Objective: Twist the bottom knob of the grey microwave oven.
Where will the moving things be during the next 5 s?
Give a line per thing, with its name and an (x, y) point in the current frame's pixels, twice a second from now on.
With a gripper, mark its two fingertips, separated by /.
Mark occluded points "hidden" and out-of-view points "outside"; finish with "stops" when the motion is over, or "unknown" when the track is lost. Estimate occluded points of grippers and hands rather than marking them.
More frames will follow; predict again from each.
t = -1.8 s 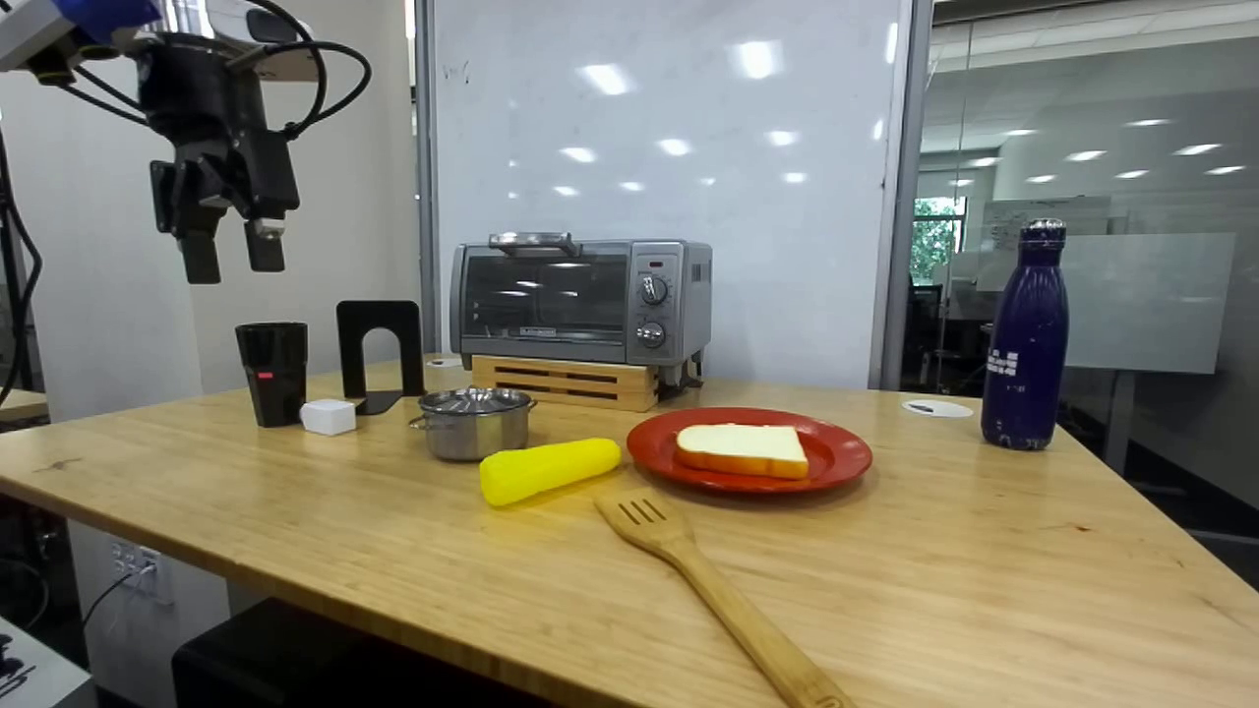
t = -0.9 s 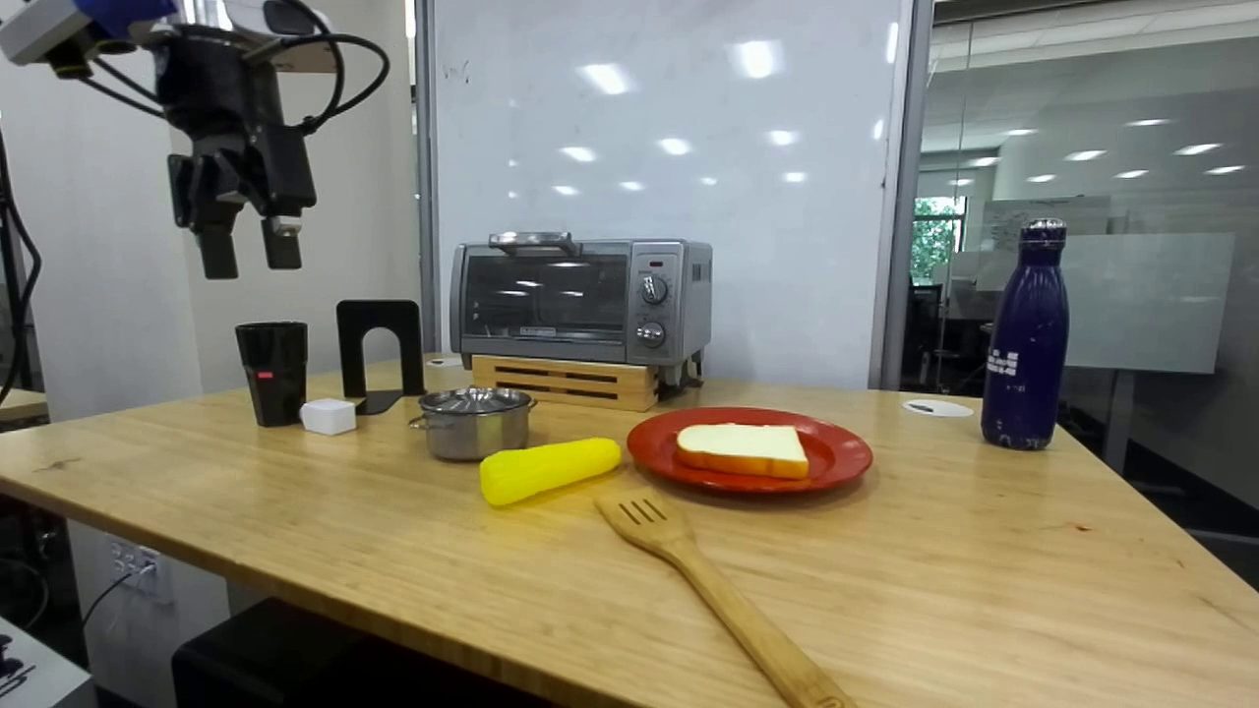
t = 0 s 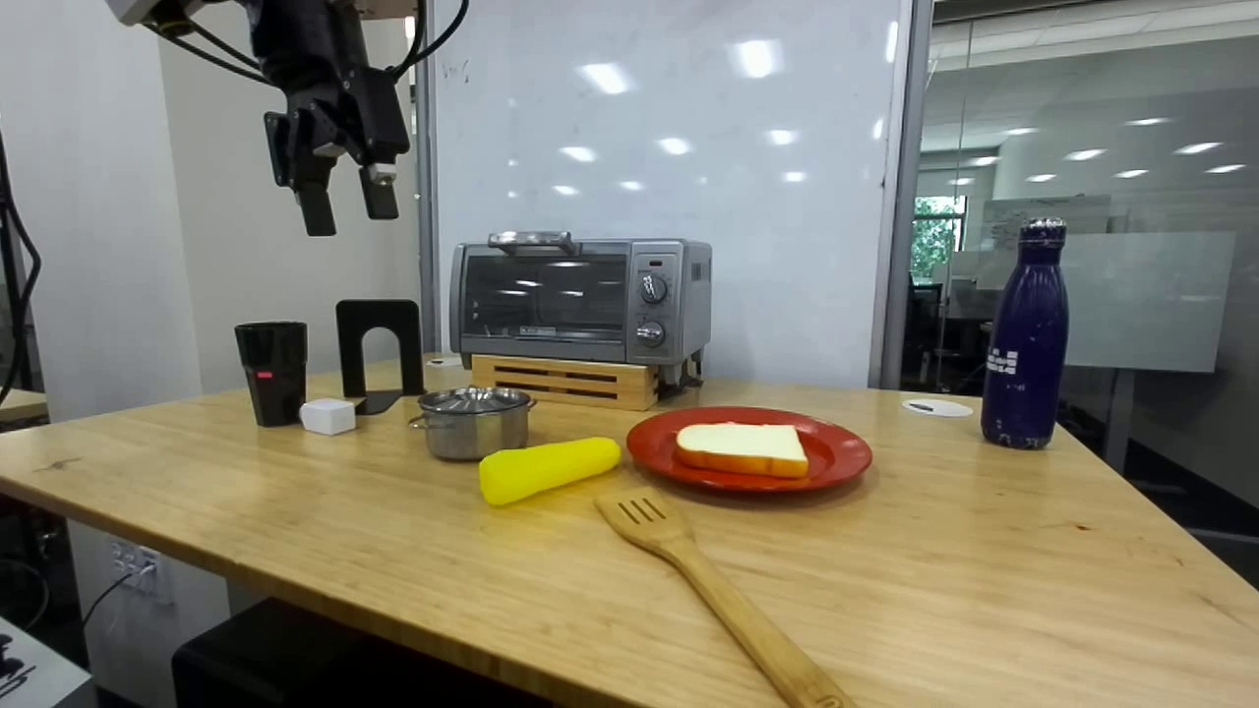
gripper: (386, 218)/(326, 234) (469, 168)/(411, 186) (610, 154)/(544, 143) (652, 199)/(591, 144) (631, 180)/(577, 107) (629, 175)/(576, 102) (676, 149)/(636, 67) (739, 222)/(706, 148) (737, 206)/(705, 140) (699, 244)/(674, 178) (663, 297)/(638, 233)

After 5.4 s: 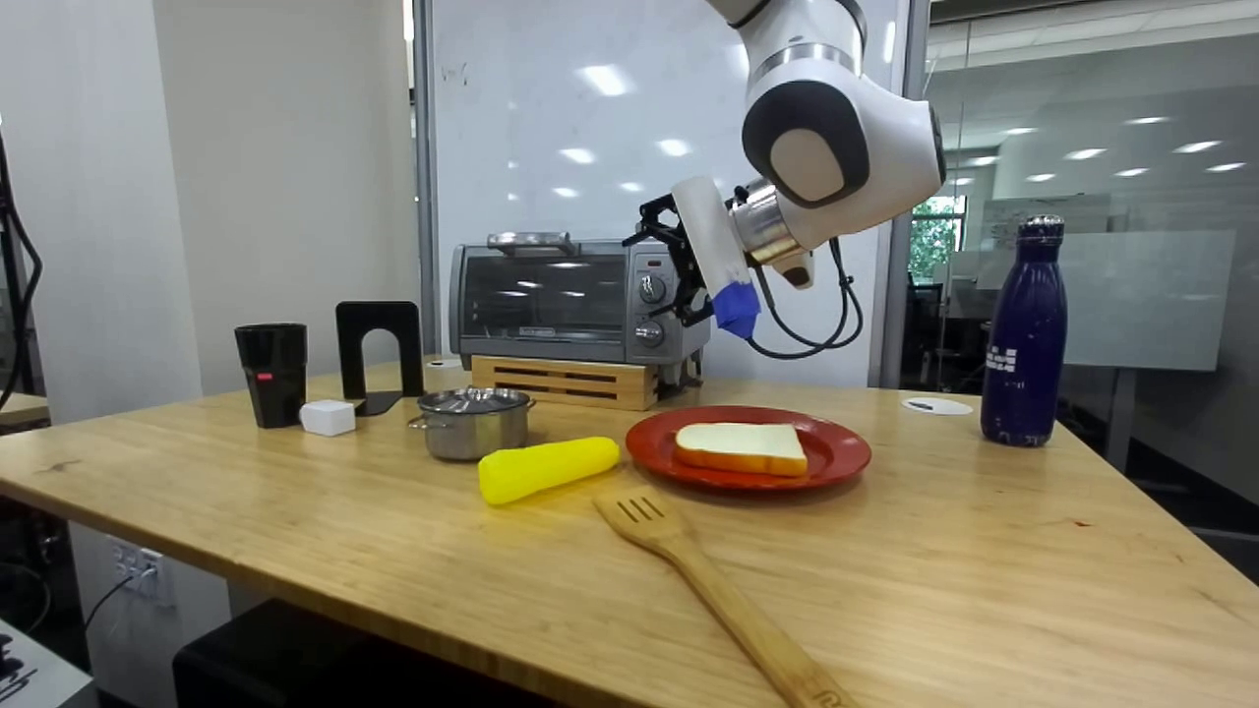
gripper: (651, 318)/(626, 254) (659, 346)/(633, 282) (665, 348)/(639, 286) (666, 348)/(639, 286) (664, 348)/(638, 286) (648, 365)/(625, 305) (647, 365)/(624, 308) (650, 350)/(633, 314) (650, 350)/(643, 337) (652, 344)/(645, 337) (655, 341)/(646, 337)

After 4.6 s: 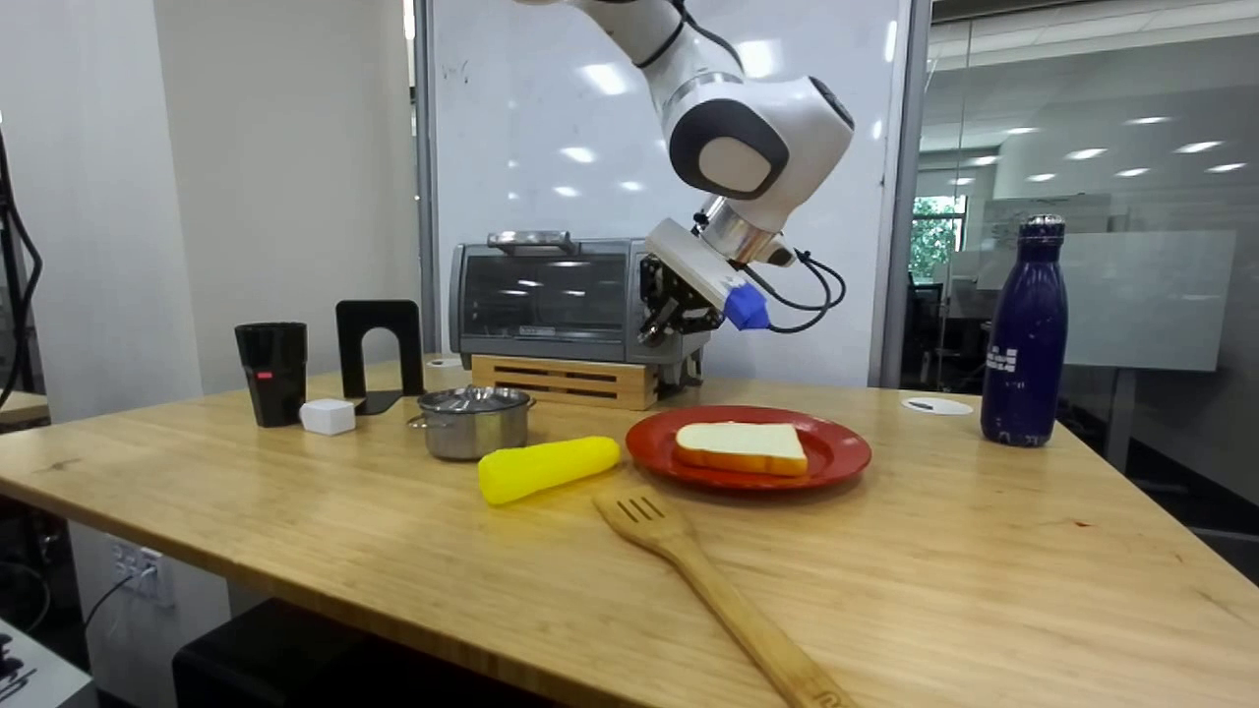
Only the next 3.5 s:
gripper: (653, 343)/(645, 337) (655, 340)/(646, 337) (664, 340)/(642, 339) (694, 341)/(638, 347) (647, 311)/(583, 312) (581, 292)/(520, 280) (494, 290)/(433, 263) (495, 283)/(428, 264)

